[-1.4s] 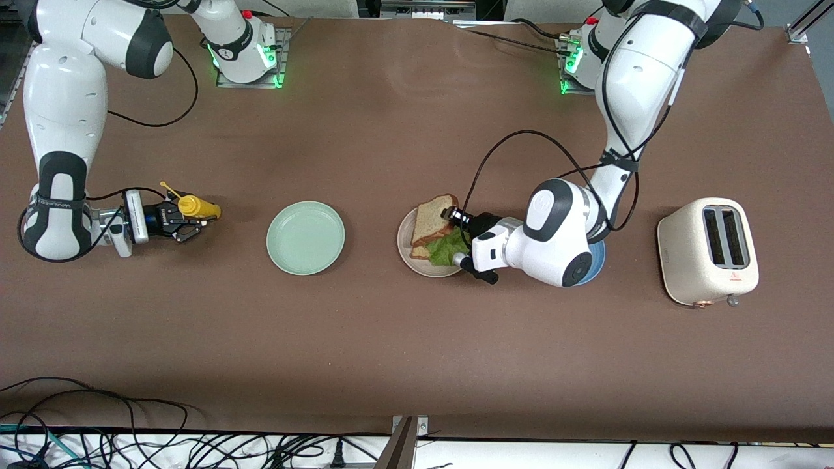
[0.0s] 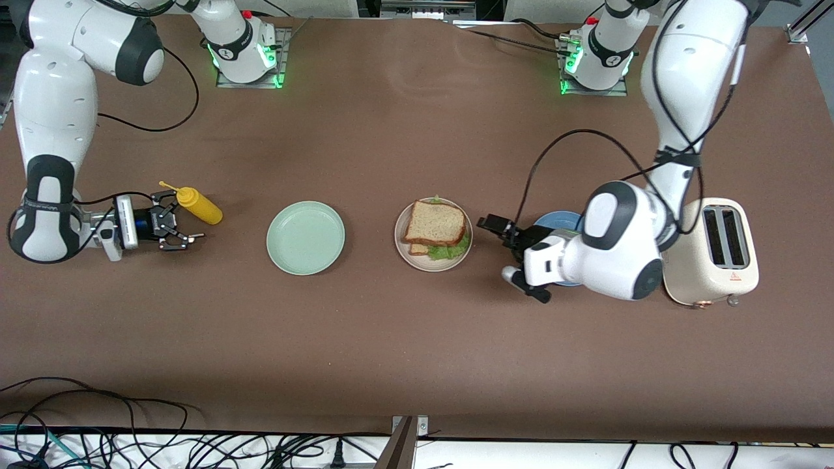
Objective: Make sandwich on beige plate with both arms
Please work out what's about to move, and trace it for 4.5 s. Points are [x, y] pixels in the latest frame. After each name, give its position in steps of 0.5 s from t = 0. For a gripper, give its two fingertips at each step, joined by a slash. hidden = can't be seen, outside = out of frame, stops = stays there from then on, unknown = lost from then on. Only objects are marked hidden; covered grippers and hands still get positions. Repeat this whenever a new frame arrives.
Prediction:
robot's left gripper: [482, 222]/[505, 240] [550, 229]/[579, 247] [607, 195]/[651, 211] [679, 163]/[732, 172] [675, 158]/[728, 166] [668, 158]/[719, 162] stops
robot's right gripper: [205, 232]/[199, 200] [172, 237]/[168, 204] [122, 245]/[122, 211] [96, 211]/[120, 185] [107, 184]/[152, 167] [111, 187]/[159, 176] [117, 189]/[167, 182] [108, 203]/[157, 197] [108, 191]/[157, 188] [94, 191]/[145, 189]

